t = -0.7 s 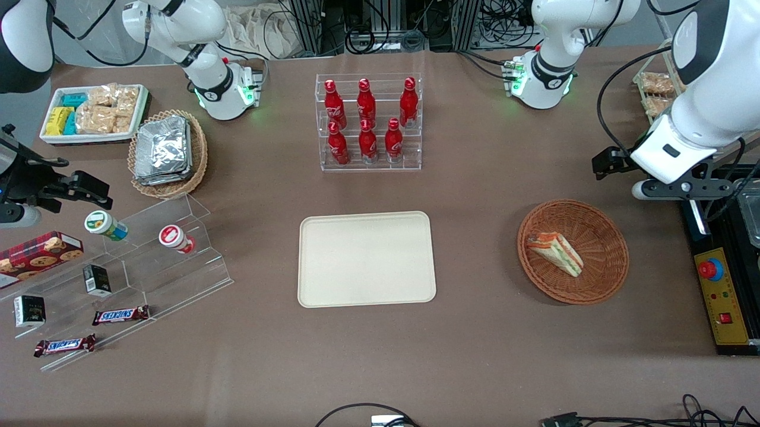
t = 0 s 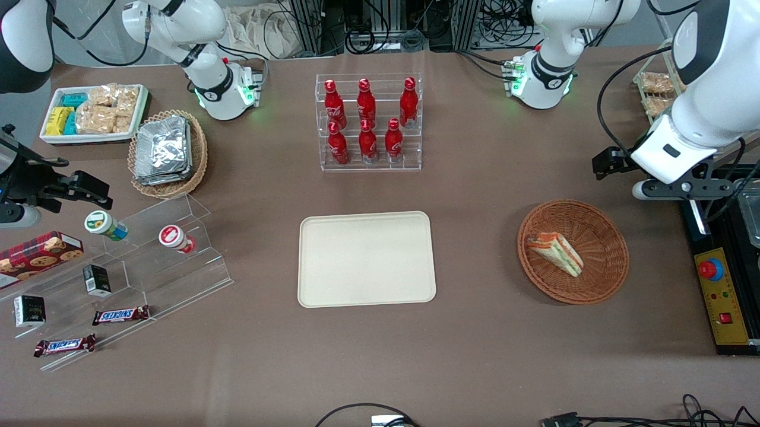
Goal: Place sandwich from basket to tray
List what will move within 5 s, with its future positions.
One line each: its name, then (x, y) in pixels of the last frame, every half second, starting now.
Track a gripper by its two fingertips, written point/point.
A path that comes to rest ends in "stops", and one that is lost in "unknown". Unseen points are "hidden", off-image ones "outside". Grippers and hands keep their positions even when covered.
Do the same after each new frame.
wrapped triangular sandwich: (557, 253) (557, 253) (557, 253) (557, 253) (557, 253) (557, 253) (557, 251) (561, 250) (546, 244) (487, 241) (444, 241)
gripper: (600, 176)/(647, 175) (601, 186)/(642, 171) (587, 209)/(616, 182) (573, 238)/(599, 212) (560, 253)/(584, 229) (551, 258)/(572, 235) (548, 254)/(562, 239) (562, 246)/(568, 241) (543, 240)/(551, 237) (478, 232)/(485, 231) (434, 238)/(440, 238)

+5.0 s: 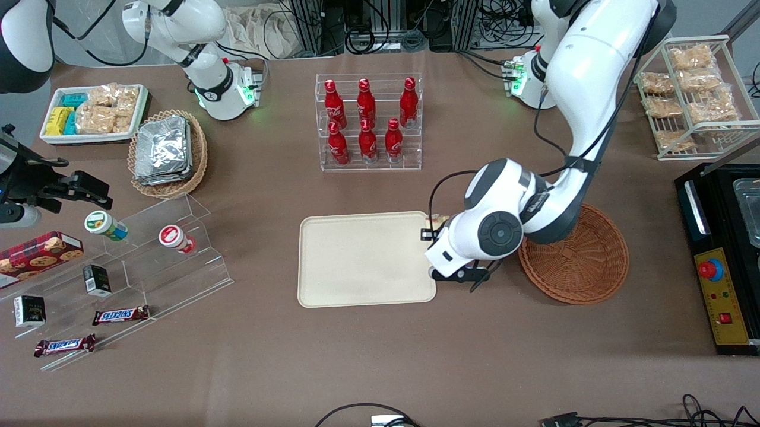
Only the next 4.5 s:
wrapped triangular sandwich: (444, 241) hidden hidden hidden (413, 260) stops
gripper: (436, 237)/(442, 237) (418, 247)/(424, 247) (412, 250)/(417, 250) (406, 252)/(427, 253) (408, 256)/(441, 257) (506, 224)/(548, 220) (590, 185)/(637, 183) (590, 178)/(635, 178) (592, 169)/(637, 168) (597, 172)/(642, 170)

